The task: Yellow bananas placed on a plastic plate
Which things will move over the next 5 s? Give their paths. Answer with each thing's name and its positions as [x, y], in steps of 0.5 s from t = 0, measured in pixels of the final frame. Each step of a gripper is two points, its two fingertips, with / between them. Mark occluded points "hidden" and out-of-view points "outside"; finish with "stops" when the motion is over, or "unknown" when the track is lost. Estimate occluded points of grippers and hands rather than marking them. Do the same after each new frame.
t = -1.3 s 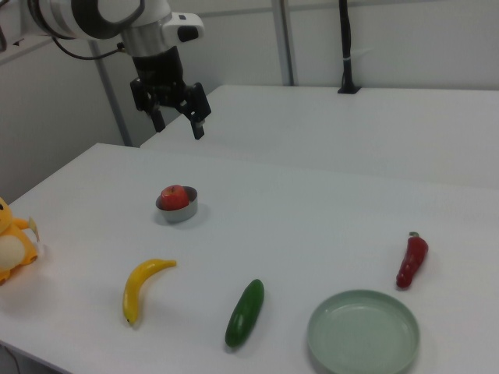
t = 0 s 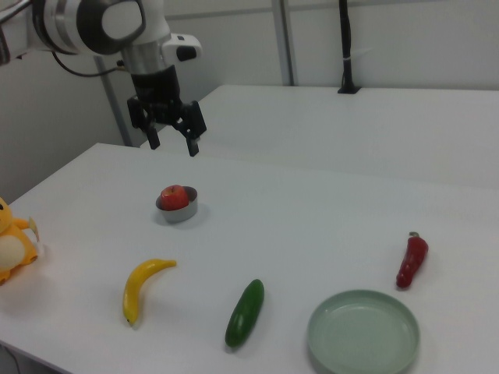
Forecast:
yellow banana: [139, 284] [139, 284] [139, 284] [139, 284] [139, 284] [139, 284] [139, 284] [139, 284] [141, 278] [149, 238] [169, 211]
gripper: [195, 155]/[159, 149] [203, 185]/[163, 183] [162, 208]/[122, 209] [144, 240]/[104, 243] [140, 263]/[103, 266] [147, 274]/[111, 278] [153, 283]/[117, 288] [146, 291]/[127, 293] [142, 291]/[131, 292] [144, 258]/[134, 259] [172, 211]/[162, 211]

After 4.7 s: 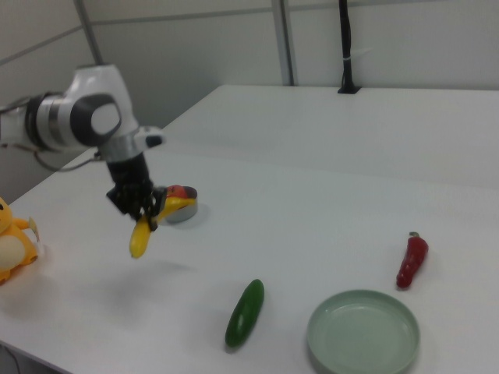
yellow banana: [152, 219] [185, 203] [231, 210] [285, 229] [316, 257] [334, 289] [342, 312] [349, 317] stops
gripper: [156, 229]/[146, 229] [189, 208]/[178, 207] [235, 208]/[222, 208] [289, 232]/[276, 231] [327, 267]/[314, 266] [338, 298]/[325, 297] [346, 313]/[327, 311] [360, 303]/[316, 300] [327, 237]/[282, 231] [258, 160]/[218, 149] [197, 139]/[163, 128]

